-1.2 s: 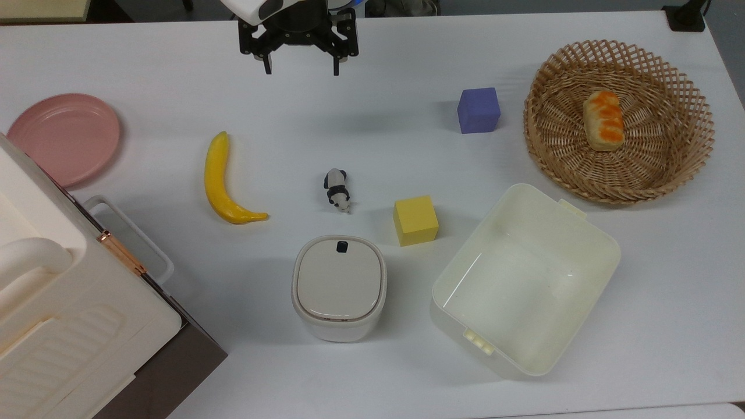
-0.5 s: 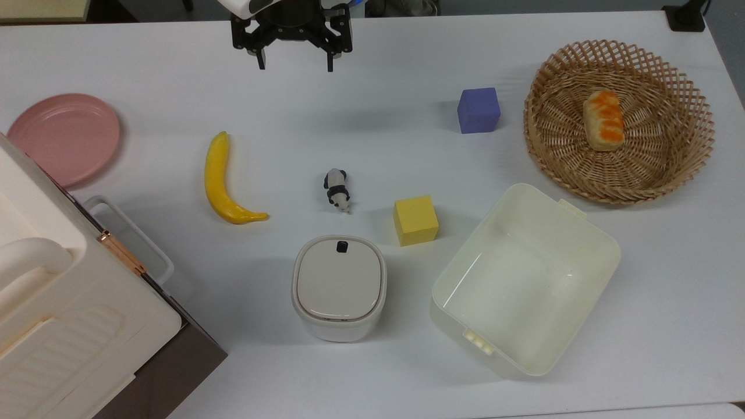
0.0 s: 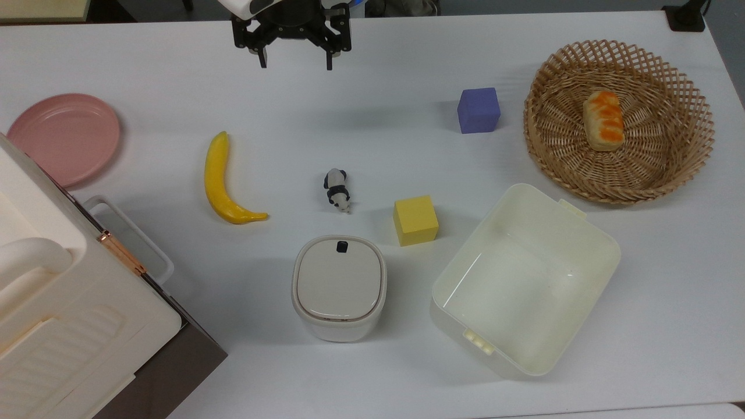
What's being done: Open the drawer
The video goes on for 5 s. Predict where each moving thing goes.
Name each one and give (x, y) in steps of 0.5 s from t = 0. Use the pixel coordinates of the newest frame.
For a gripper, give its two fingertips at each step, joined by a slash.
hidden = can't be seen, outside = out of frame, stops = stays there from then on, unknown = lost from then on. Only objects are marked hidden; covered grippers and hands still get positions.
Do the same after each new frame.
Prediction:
brown wooden drawer with white handle: (79, 275) (79, 275) (79, 275) (79, 275) (79, 275) (79, 275) (79, 275) (79, 275) (80, 274) (86, 269) (112, 252)
gripper: (268, 63)/(328, 64) (286, 65)/(312, 66) (299, 67)/(300, 67) (281, 89)/(283, 89) (263, 136)/(264, 136) (226, 179)/(228, 180) (147, 198)/(150, 200) (123, 232)/(126, 234) (125, 236)/(127, 238) (129, 233)/(131, 234) (155, 214)/(157, 214)

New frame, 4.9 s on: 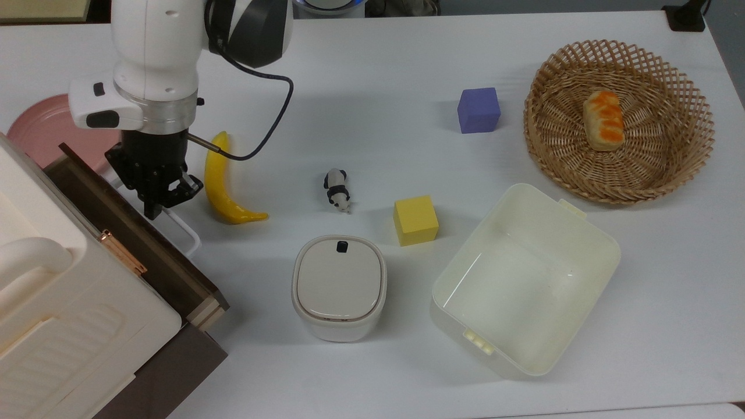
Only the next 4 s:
brown wooden drawer with white handle: (109, 254) (124, 244) (142, 231) (153, 223) (156, 222) stops
gripper: (153, 215)/(155, 216) (169, 203)/(171, 204) (200, 185)/(202, 186) (200, 179)/(208, 182) (200, 178)/(209, 182) (202, 183)/(211, 187) (212, 186)/(214, 187) (207, 184)/(207, 184) (241, 155)/(246, 156)

